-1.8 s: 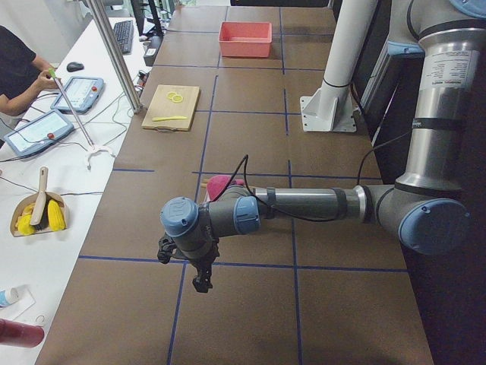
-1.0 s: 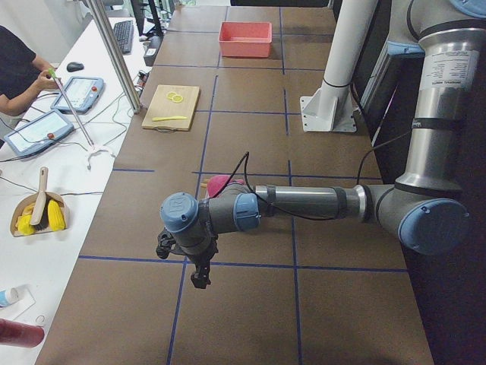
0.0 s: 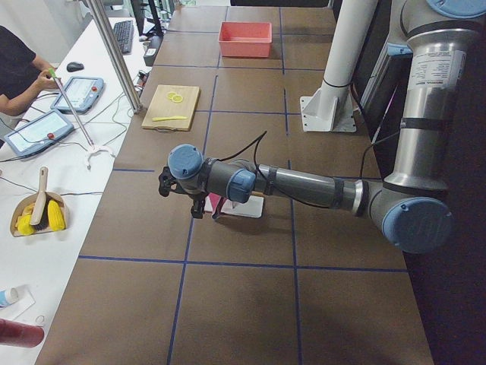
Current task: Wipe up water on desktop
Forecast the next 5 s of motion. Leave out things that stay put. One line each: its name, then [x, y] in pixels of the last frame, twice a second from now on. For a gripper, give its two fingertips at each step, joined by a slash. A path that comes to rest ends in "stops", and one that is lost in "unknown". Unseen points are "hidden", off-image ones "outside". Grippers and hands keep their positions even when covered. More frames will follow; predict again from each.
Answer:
pink cloth: [220, 193] [220, 193] [220, 193] [220, 193] [220, 193] [220, 192] [220, 191] [217, 181] [212, 164] [207, 148] [204, 136]
robot's left gripper: [203, 212]/[207, 187] [217, 201]/[219, 178] [221, 198]/[222, 177] [222, 197]/[222, 180] [222, 195]/[223, 183] [223, 190]/[223, 189] [223, 187]/[223, 186] [219, 176]/[219, 174] [216, 154]/[216, 153] [207, 137]/[207, 136] [204, 124]/[204, 123]

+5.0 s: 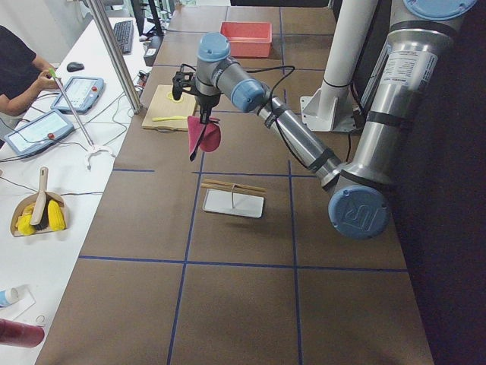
pink cloth: [204, 135] [214, 121] [225, 106] [228, 96] [227, 92] [232, 88] [238, 84] stops
robot's left gripper: [204, 123]/[205, 122] [214, 105]/[214, 104] [229, 94]/[229, 93] [226, 84]/[226, 83] [225, 82]/[225, 81] [230, 79]/[230, 78] [236, 72]/[236, 71] [239, 72]/[238, 71] stops
robot's right gripper: [233, 1]/outside [229, 4]/outside [225, 15]/[222, 12] [226, 35]/[221, 32] [240, 58]/[231, 54] [251, 70]/[239, 64] [253, 71]/[241, 66] [254, 73]/[243, 68] [253, 74]/[244, 70] [249, 73]/[246, 72] [248, 73]/[247, 72]

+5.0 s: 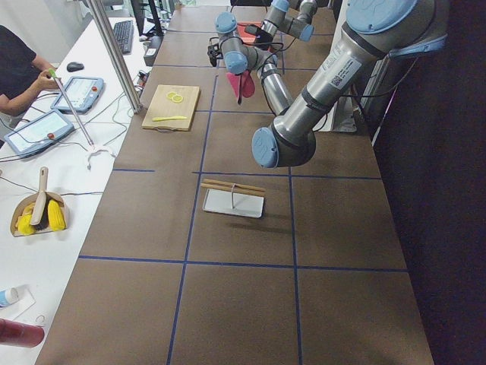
pink cloth: [241, 84] [249, 75] [256, 67] [263, 58] [262, 70] [260, 82] [259, 90] hidden hidden hidden hidden
robot's left gripper: [240, 74]/[239, 72] [236, 79]/[233, 63] [219, 78]/[215, 60] [211, 89]/[210, 71] [212, 116]/[218, 101] [214, 136]/[221, 121] [215, 140]/[221, 125] [214, 140]/[221, 125] [214, 140]/[221, 125] [215, 142]/[221, 127] [213, 144]/[219, 129]
robot's right gripper: [248, 73]/[247, 72] [249, 69]/[248, 69] [257, 60]/[257, 59] [262, 58]/[262, 57] [262, 63]/[262, 63] [266, 74]/[266, 74] [253, 76]/[253, 76] [233, 67]/[233, 66] [225, 59]/[226, 58] [240, 70]/[240, 70] [263, 83]/[263, 83]

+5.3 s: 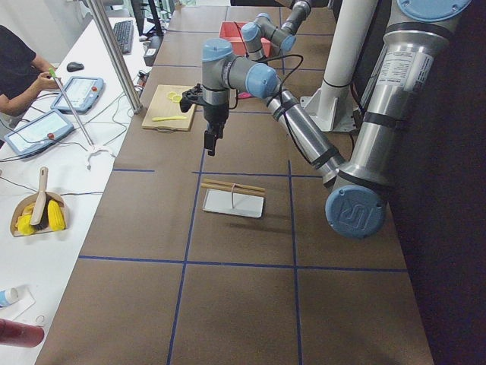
pink cloth: [251, 90] [242, 83] [232, 76] [240, 80] [254, 87] [257, 85] [257, 81] [255, 63] [251, 43] [248, 22] [247, 16]
robot's left gripper: [212, 155]/[219, 139] [206, 188]/[216, 170] [188, 230]/[201, 208] [181, 259]/[194, 235] [180, 263]/[193, 238] stops
robot's right gripper: [269, 86]/[269, 85] [250, 79]/[250, 78] [237, 70]/[237, 69] [242, 74]/[242, 74] [264, 85]/[264, 85] [273, 89]/[273, 88] [261, 70]/[261, 70] [253, 45]/[253, 45] [247, 19]/[247, 18] [248, 5]/[248, 5] [247, 2]/[247, 2]

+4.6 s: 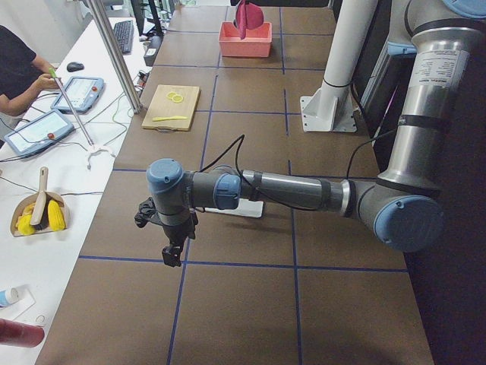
pink cloth: [248, 17] [247, 16] [245, 27] [243, 43] stops
robot's left gripper: [178, 264]/[192, 240] [179, 265]/[192, 240] [178, 265]/[192, 240] [178, 265]/[191, 240] [186, 275]/[196, 248] [199, 280]/[206, 252] [213, 281]/[218, 252] [216, 284]/[220, 255] [217, 286]/[220, 257] [214, 283]/[218, 254] [212, 281]/[216, 252]
robot's right gripper: [248, 3]/[248, 3] [246, 2]/[246, 2] [247, 3]/[247, 2] [246, 3]/outside [243, 1]/outside [243, 4]/outside [244, 4]/outside outside stops

